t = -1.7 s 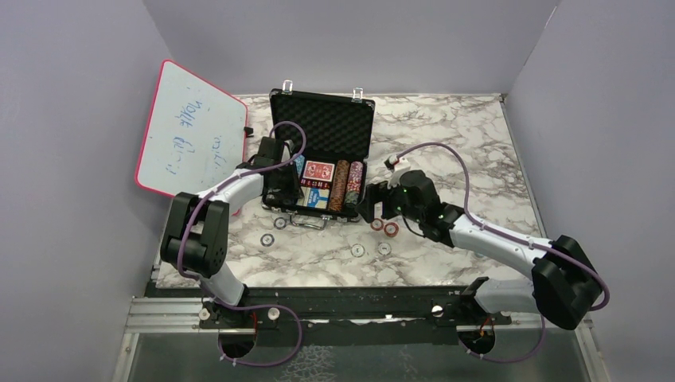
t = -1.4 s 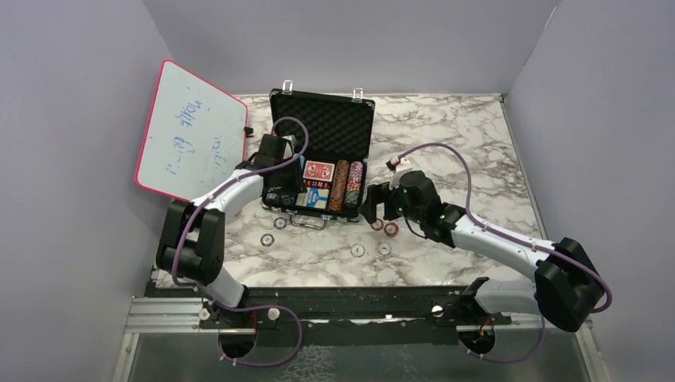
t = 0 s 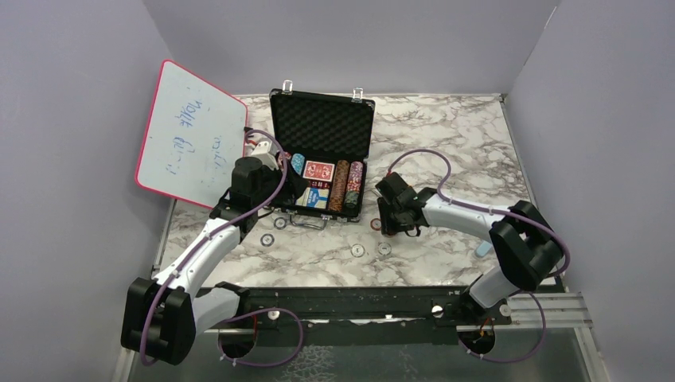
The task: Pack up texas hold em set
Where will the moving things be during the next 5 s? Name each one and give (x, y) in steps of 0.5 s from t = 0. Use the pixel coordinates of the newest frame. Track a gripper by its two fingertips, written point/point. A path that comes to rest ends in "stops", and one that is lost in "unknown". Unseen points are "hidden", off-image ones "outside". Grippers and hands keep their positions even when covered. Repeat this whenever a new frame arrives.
red poker chip: (391, 229) hidden (355, 193) (353, 191) hidden hidden hidden hidden hidden hidden hidden
robot's left gripper: (294, 182)/(308, 181) (297, 184)/(312, 183) (335, 208)/(350, 210) (337, 198)/(355, 200) (344, 190)/(357, 190) (349, 189)/(352, 189) (346, 202)/(349, 205) (359, 211)/(359, 215) (350, 205)/(349, 209) stops
robot's right gripper: (384, 230)/(396, 229) (374, 221)/(385, 220) (357, 189)/(366, 193) (349, 189)/(357, 194) (344, 185)/(352, 192) (340, 182)/(356, 197) (373, 175)/(388, 192) (383, 196)/(399, 212) (388, 201)/(406, 216) stops

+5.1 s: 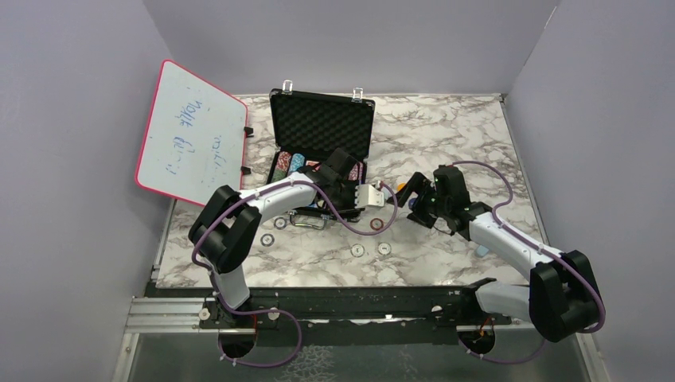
red poker chip: (377, 224) (377, 224) (377, 224) (377, 224) (377, 224) (377, 224) (376, 223) (372, 220) (367, 215) (367, 214) hidden
robot's left gripper: (349, 204)/(349, 210) (349, 203)/(348, 213) (344, 177)/(345, 189) (324, 157)/(340, 172) (292, 156)/(321, 163) (299, 161)/(327, 164) (304, 172)/(331, 175) (317, 189)/(340, 194) (345, 211)/(362, 216) (342, 211)/(356, 213) (337, 207)/(352, 209)
robot's right gripper: (390, 200)/(408, 215) (390, 200)/(408, 215) (389, 202)/(409, 210) (367, 220)/(390, 218) (368, 224)/(389, 220) (369, 222)/(381, 219) (371, 222)/(383, 221) (372, 215)/(384, 214) (362, 203)/(374, 205) (362, 206)/(375, 209) (371, 206)/(385, 207)

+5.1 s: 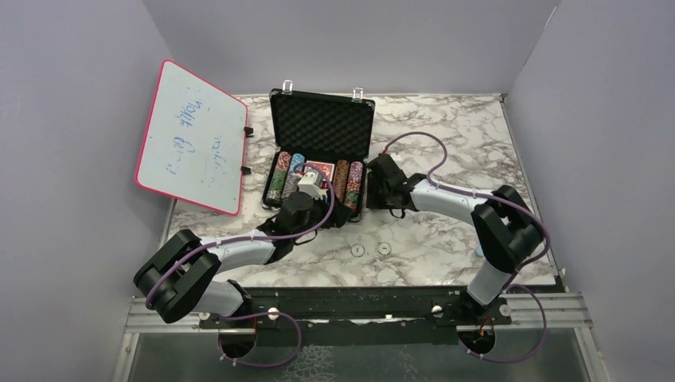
red poker chip: hidden hidden hidden (386, 225) (384, 226) (388, 230) (381, 226) (372, 219) (363, 213) (357, 215) hidden
robot's left gripper: (337, 207)/(351, 209) (338, 205)/(353, 207) (337, 204)/(352, 206) (336, 202)/(351, 204) (332, 198)/(348, 200) (327, 199)/(349, 202) (331, 212)/(350, 216) (345, 215)/(357, 219) (351, 210)/(361, 212) stops
robot's right gripper: (369, 203)/(384, 203) (367, 200)/(382, 199) (372, 200)/(382, 199) (379, 220)/(390, 218) (379, 225)/(389, 222) (382, 226)/(392, 224) (378, 222)/(389, 222) (359, 207)/(368, 211) (355, 207)/(364, 211) (350, 205)/(364, 213) (369, 197)/(387, 210)

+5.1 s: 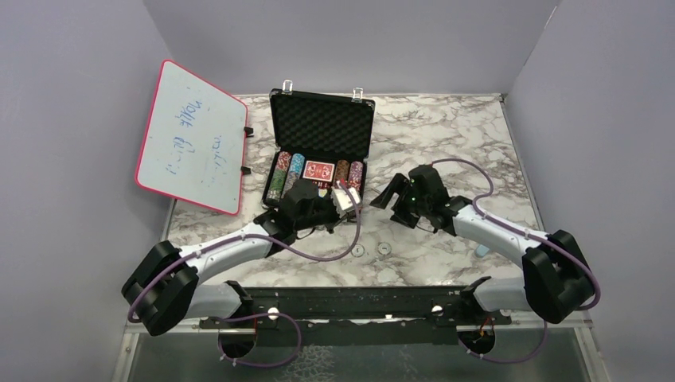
robot's left gripper: (356, 211)/(356, 211) (348, 216)/(348, 216) (352, 210)/(352, 210) (347, 208)/(347, 216) (343, 186)/(346, 193) (329, 165)/(340, 176) (301, 164)/(329, 175) (299, 169)/(328, 180) (297, 168)/(326, 178) (285, 170)/(315, 174) (276, 172)/(308, 173)
robot's right gripper: (373, 203)/(391, 216) (386, 211)/(401, 225) (390, 209)/(406, 223) (389, 210)/(405, 223) (389, 210)/(406, 217) (385, 230)/(405, 230) (373, 253)/(394, 247) (377, 249)/(391, 245) (378, 247)/(388, 244) (370, 243)/(380, 240) (354, 250)/(363, 245)

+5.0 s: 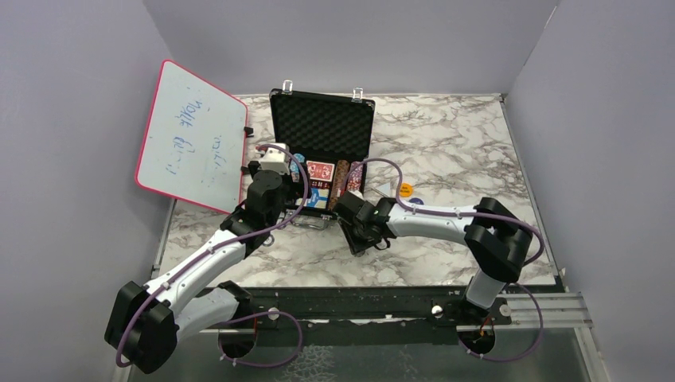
white poker chip: (358, 250) (358, 250) (358, 250) hidden hidden (353, 188) (351, 189) (349, 190) hidden hidden hidden
robot's left gripper: (276, 172)/(308, 173) (276, 172)/(307, 173) (276, 172)/(307, 174) (293, 175)/(322, 181) (330, 200)/(348, 205) (343, 193)/(357, 195) (348, 189)/(349, 189) (334, 193)/(334, 193) (275, 201)/(275, 201) stops
robot's right gripper: (354, 249)/(364, 245) (349, 253)/(363, 246) (352, 252)/(362, 247) (348, 229)/(359, 225) (353, 189)/(363, 191) (351, 182)/(359, 187) (345, 186)/(352, 191) (347, 181)/(365, 193) (362, 184)/(382, 196) (365, 187)/(386, 198) (367, 187)/(387, 197)

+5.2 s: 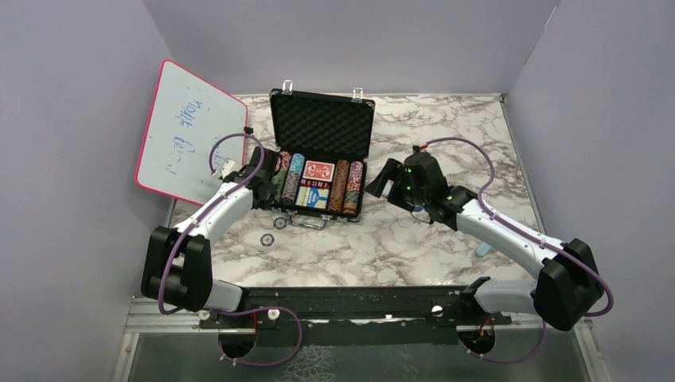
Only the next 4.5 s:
robot's left gripper: (271, 198)/(271, 198) (275, 199)/(277, 195) (274, 197)/(282, 183) (270, 196)/(275, 187) (258, 181)/(266, 172) (253, 175)/(275, 166) (245, 179)/(268, 170) stops
robot's right gripper: (367, 188)/(388, 198) (370, 189)/(392, 198) (372, 189)/(393, 198) (373, 189)/(394, 198) (395, 193)/(420, 201) (395, 202)/(420, 205) (371, 196)/(396, 197) (371, 189)/(394, 191) (372, 187)/(391, 188) (373, 185)/(390, 187)

